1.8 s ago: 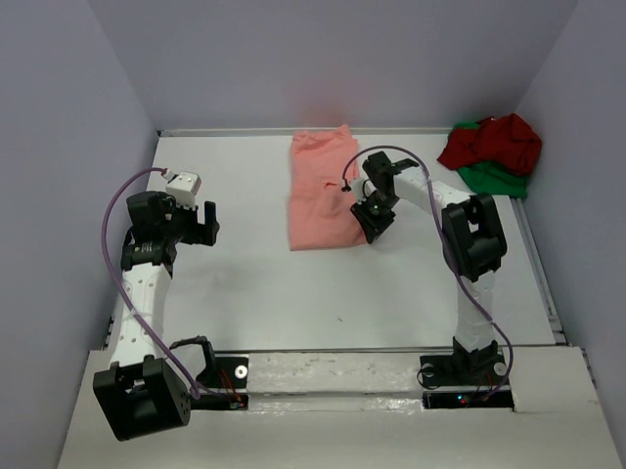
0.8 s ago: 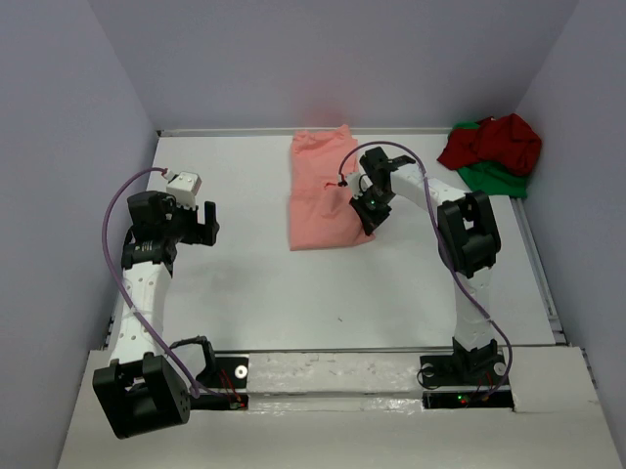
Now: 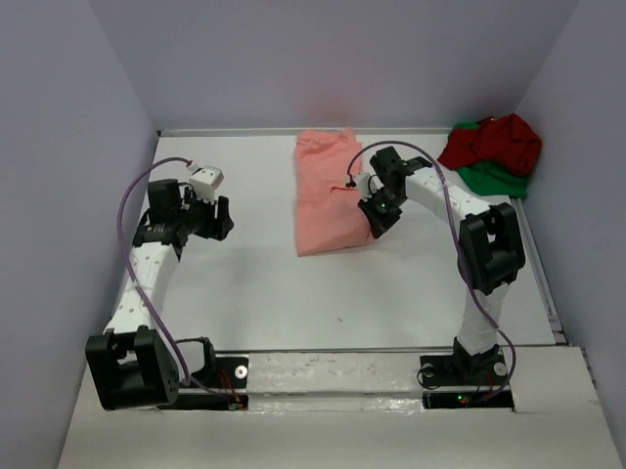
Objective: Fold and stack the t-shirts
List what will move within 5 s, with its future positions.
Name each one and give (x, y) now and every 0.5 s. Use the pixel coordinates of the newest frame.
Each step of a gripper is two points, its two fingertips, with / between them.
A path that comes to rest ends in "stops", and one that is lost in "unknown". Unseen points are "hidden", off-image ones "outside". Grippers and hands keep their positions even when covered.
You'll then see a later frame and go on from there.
pink t-shirt: (331, 193) (333, 195) (333, 195) (333, 195) (334, 196) (342, 199) (343, 198) (350, 203) stops
robot's left gripper: (215, 217)/(233, 224) (314, 231)/(314, 231) (334, 218)/(334, 218) (331, 229)/(331, 229) (330, 232)/(330, 232) (332, 233)/(332, 233) (330, 234)/(330, 234) (327, 234)/(327, 234) (327, 235)/(327, 235) (320, 235)/(320, 235) (315, 230)/(315, 230)
robot's right gripper: (374, 237)/(374, 237) (374, 245)/(374, 245) (375, 245)/(375, 245) (377, 245)/(377, 245) (378, 247)/(378, 247) (388, 260)/(388, 260) (385, 257)/(385, 257) (383, 260)/(396, 236) (386, 251)/(394, 237) (373, 234)/(375, 231) (372, 229)/(377, 224)

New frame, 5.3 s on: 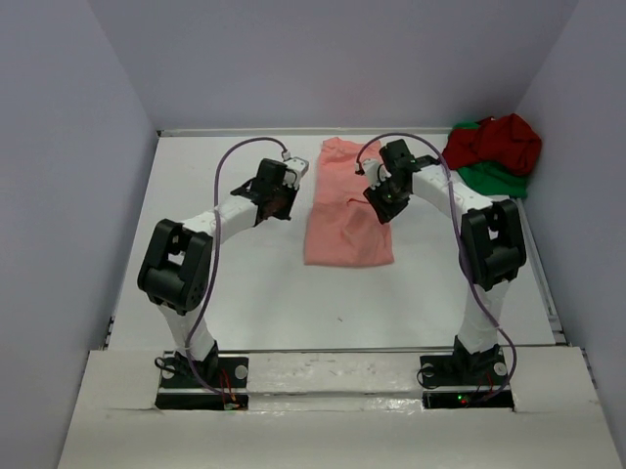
robot's left gripper: (289, 210)/(290, 211) (249, 195)/(270, 201) (229, 194)/(253, 198) (230, 194)/(254, 198) (230, 192)/(254, 197) (228, 194)/(252, 198) (226, 195)/(250, 199) (225, 193)/(250, 197) (233, 191)/(257, 197) (265, 227)/(279, 230) (275, 245)/(286, 246)
robot's right gripper: (380, 222)/(386, 217) (380, 224)/(386, 219) (378, 232)/(384, 227) (382, 232)/(382, 232) (381, 209)/(381, 209) (385, 207)/(385, 207) (385, 209)/(385, 209) (376, 213)/(396, 194) (380, 194)/(403, 175) (389, 235)/(415, 220) (384, 244)/(406, 243)

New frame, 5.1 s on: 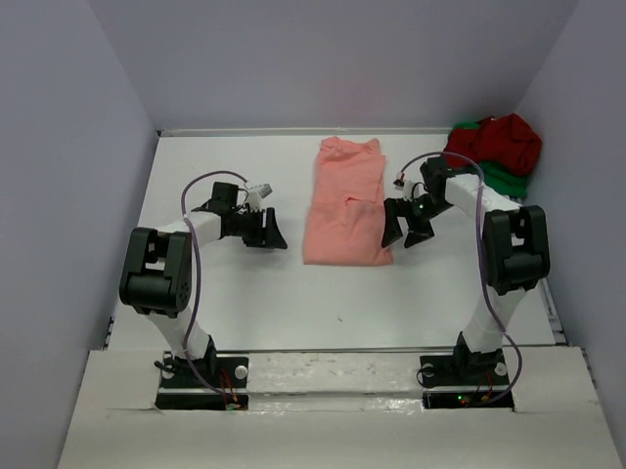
pink t-shirt: (348, 204) (348, 204) (348, 204) (348, 204) (348, 204) (348, 204) (349, 202) (351, 193) (351, 184) (351, 180) (351, 177)
robot's left gripper: (276, 245)/(288, 245) (297, 252)/(304, 252) (308, 258)/(314, 259) (303, 258)/(309, 259) (303, 258)/(309, 259) (305, 260)/(305, 260) (306, 247)/(306, 247) (310, 222)/(310, 222) (308, 184)/(308, 184) (307, 176)/(307, 176) (309, 154)/(309, 154)
robot's right gripper: (382, 245)/(403, 246) (384, 247)/(403, 252) (380, 253)/(395, 260) (383, 258)/(391, 262) (384, 260)/(388, 263) (385, 263)/(385, 263) (389, 253)/(389, 253) (390, 238)/(390, 238) (391, 205)/(391, 205) (392, 188)/(392, 188) (391, 171)/(391, 171)

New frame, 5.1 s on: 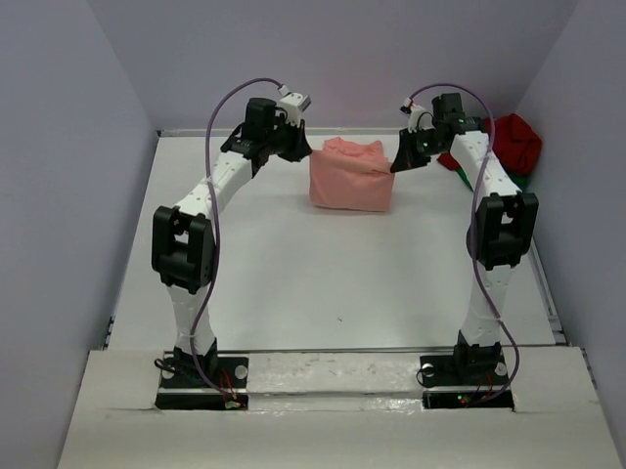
pink t-shirt: (351, 176) (356, 174) (361, 170) (362, 166) stops
robot's left gripper: (312, 151)/(312, 151) (325, 154)/(325, 154) (325, 139)/(325, 139) (328, 135)/(328, 135) (321, 140)/(321, 140) (320, 145)/(320, 145) (297, 140)/(314, 148) (270, 117)/(294, 125) (227, 148)/(258, 153) (210, 159)/(243, 164) (207, 163)/(240, 168)
robot's right gripper: (391, 170)/(391, 170) (391, 162)/(391, 162) (393, 146)/(393, 146) (390, 146)/(390, 146) (385, 137)/(385, 137) (377, 139)/(377, 139) (364, 151)/(384, 138) (375, 115)/(395, 98) (380, 138)/(380, 138) (381, 156)/(381, 156) (362, 172)/(362, 172)

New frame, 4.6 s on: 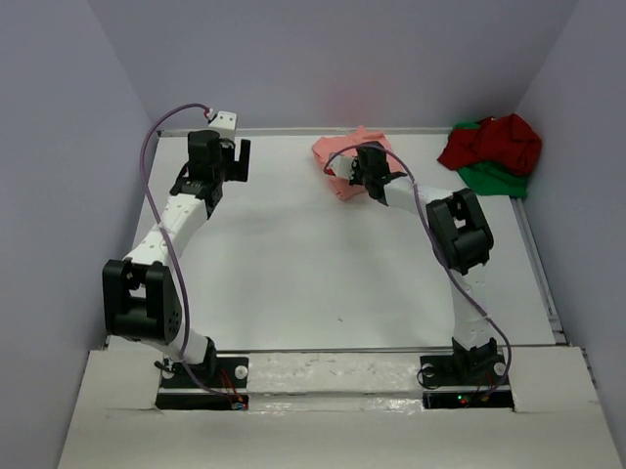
pink t-shirt: (359, 163) (359, 163) (356, 168) (347, 184) (336, 200) (331, 209) stops
robot's left gripper: (208, 158)/(241, 163) (207, 161)/(240, 167) (207, 160)/(240, 166) (205, 158)/(238, 163) (205, 155)/(239, 161) (205, 153)/(239, 159) (202, 158)/(235, 162) (238, 221)/(256, 214) (258, 223)/(268, 215) (289, 225)/(297, 217) (290, 217)/(299, 209)
robot's right gripper: (375, 165)/(375, 165) (362, 176)/(362, 176) (360, 180)/(360, 180) (340, 205)/(340, 205) (327, 222)/(327, 222) (323, 225)/(323, 225) (347, 171)/(354, 151) (441, 173)/(457, 156) (462, 185)/(480, 168) (462, 191)/(479, 174) (463, 194)/(480, 177)

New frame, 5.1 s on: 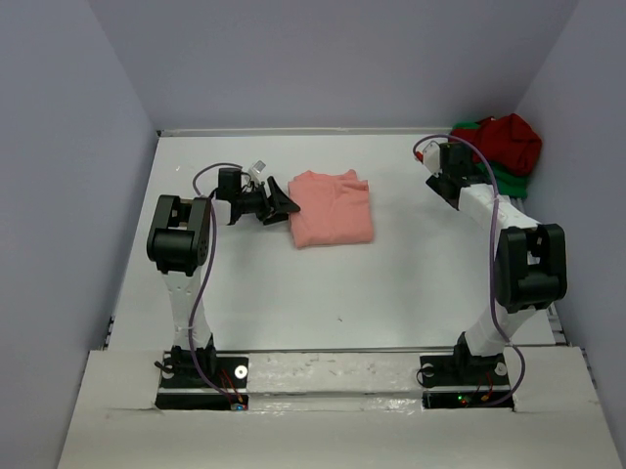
pink t-shirt: (331, 209) (332, 209) (333, 210) (332, 210) (327, 208) (316, 203) (303, 197) (285, 190) (231, 177) (201, 173) (193, 172)
robot's left gripper: (289, 217)/(299, 208) (298, 219)/(308, 213) (304, 221)/(307, 220) (307, 220)/(307, 220) (298, 215)/(298, 215) (302, 209)/(302, 209) (295, 206)/(295, 206) (258, 190)/(258, 190) (204, 176)/(204, 176) (165, 174)/(165, 174) (158, 176)/(158, 176)
robot's right gripper: (463, 194)/(480, 177) (461, 194)/(479, 177) (460, 199)/(477, 183) (458, 199)/(476, 183) (457, 201)/(475, 185) (457, 200)/(475, 184) (456, 200)/(474, 185) (453, 203)/(472, 188) (448, 219)/(468, 204) stops

